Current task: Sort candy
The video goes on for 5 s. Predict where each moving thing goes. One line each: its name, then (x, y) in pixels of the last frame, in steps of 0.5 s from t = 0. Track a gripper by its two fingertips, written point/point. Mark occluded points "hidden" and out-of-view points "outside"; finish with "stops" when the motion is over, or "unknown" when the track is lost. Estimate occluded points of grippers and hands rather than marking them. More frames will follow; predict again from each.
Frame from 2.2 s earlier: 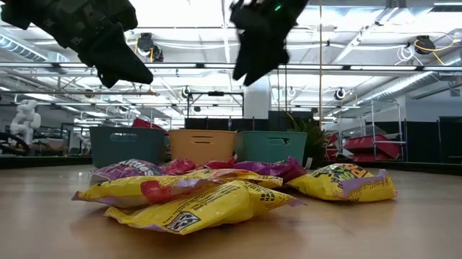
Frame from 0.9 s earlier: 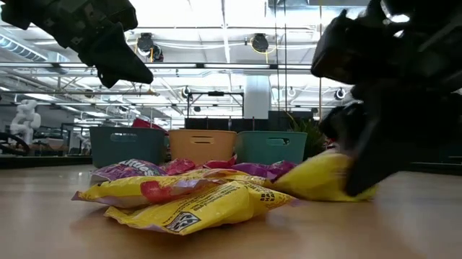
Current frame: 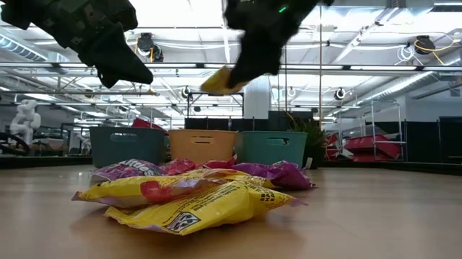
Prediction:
yellow candy bag: (224, 82) (153, 95) hidden hidden hidden hidden hidden hidden hidden hidden hidden
robot's left gripper: (152, 81)/(151, 76) (117, 113)/(115, 109) (99, 121)/(97, 117) (104, 115)/(102, 111) (112, 103)/(109, 98) (107, 64)/(103, 57) (119, 87)/(116, 83) (125, 75)/(123, 69) (126, 75)/(123, 69) (126, 87)/(122, 74) (123, 124)/(117, 113)
robot's right gripper: (230, 86)/(230, 86) (154, 98)/(154, 98) (131, 94)/(138, 97) (145, 97)/(155, 102) (164, 86)/(170, 94) (233, 71)/(236, 79) (299, 86)/(300, 96) (312, 102)/(313, 110) stops

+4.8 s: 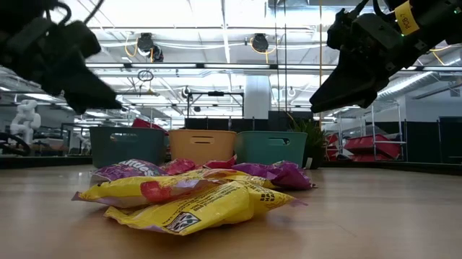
yellow candy bag: hidden hidden hidden hidden hidden hidden hidden hidden (123, 147) (109, 139) (105, 138)
purple Skittles packet: (128, 172) (128, 172) (138, 153) (147, 135) (223, 101) (275, 128) hidden hidden hidden hidden hidden
gray-blue basket: (128, 147) (128, 147) (128, 147) (128, 147) (128, 147) (128, 147) (128, 147) (128, 147) (124, 144) (104, 136) (102, 135)
robot's left gripper: (121, 106)/(115, 94) (138, 137)/(130, 126) (153, 202)/(146, 209) (164, 134)/(163, 133) (240, 82)/(242, 81) (270, 106)/(276, 104) (264, 101)/(270, 100) (214, 112)/(219, 108) (183, 134)/(188, 131) (177, 166)/(183, 165) (177, 169)/(180, 169)
robot's right gripper: (311, 102)/(312, 109) (312, 102)/(312, 109) (312, 100)/(313, 108) (312, 98)/(313, 106) (311, 96)/(312, 105) (311, 95)/(311, 104) (310, 112)/(311, 120) (305, 105)/(306, 113) (298, 98)/(300, 106) stops

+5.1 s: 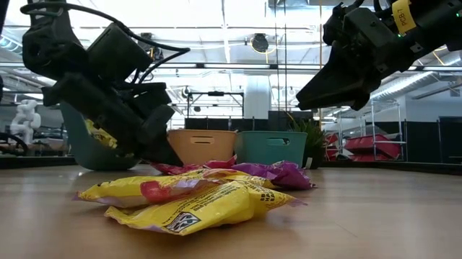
red candy packet: (172, 169) (165, 144) (176, 110) (183, 89) hidden hidden hidden hidden hidden hidden hidden
gray-blue basket: (103, 135) (105, 147) stops
robot's left gripper: (178, 170)/(178, 170) (182, 144)/(182, 144) (187, 102)/(187, 102) (207, 86)/(207, 86) (207, 98)/(211, 95) (167, 96)/(171, 94) (101, 105)/(102, 105) (100, 108)/(101, 108) (97, 126)/(103, 126) (102, 134)/(109, 134) (101, 123)/(107, 123)

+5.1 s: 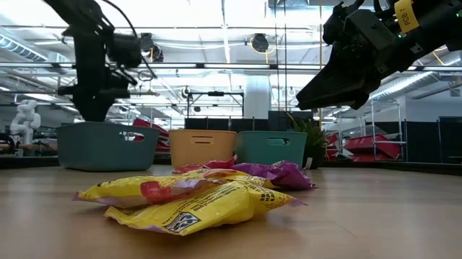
yellow candy bag: hidden hidden (133, 144) (90, 137) hidden hidden hidden hidden hidden hidden hidden
gray-blue basket: (108, 146) (106, 146) (123, 144) (110, 144) (127, 147) stops
robot's left gripper: (93, 128)/(99, 129) (79, 141)/(81, 142) (117, 124)/(117, 124) (118, 141)/(117, 141) (127, 138)/(127, 138) (129, 138)/(129, 138) (130, 138)/(130, 138) (129, 137)/(129, 138) (137, 114)/(138, 114) (144, 77)/(145, 73) (133, 85)/(133, 81)

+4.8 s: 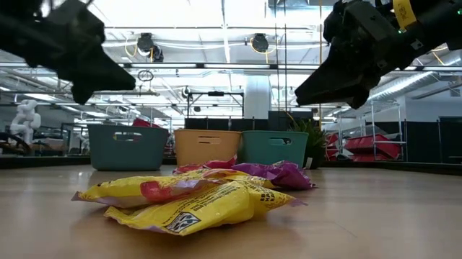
purple candy packet: (284, 168) (284, 168) (284, 168) (284, 168) (284, 168) (282, 159) (274, 136) (267, 113) hidden hidden hidden
robot's left gripper: (135, 86)/(136, 81) (125, 106)/(125, 102) (128, 97)/(126, 92) stops
robot's right gripper: (297, 94)/(299, 101) (287, 102)/(292, 107) (291, 123)/(299, 129) (285, 140)/(303, 147) (280, 158)/(295, 160) (286, 162)/(287, 162) (283, 99)/(283, 99) (269, 97)/(269, 97) (259, 88)/(270, 92) (275, 67)/(284, 77) (290, 120)/(300, 126)

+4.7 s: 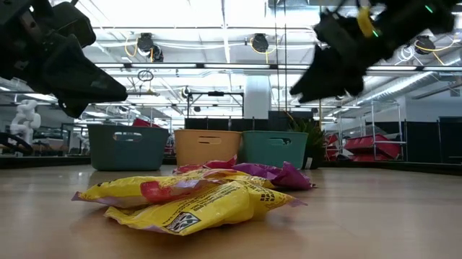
magenta candy packet: hidden hidden hidden (273, 84) (274, 103) hidden hidden hidden hidden hidden hidden
robot's right gripper: (291, 92)/(299, 100) (277, 145)/(289, 147) (272, 191)/(277, 190) (278, 102)/(278, 102) (271, 86)/(271, 86) (267, 104)/(274, 107) (248, 69)/(257, 80) (251, 77)/(253, 87) (204, 128)/(211, 132) (194, 177)/(202, 175) (201, 132)/(202, 133)

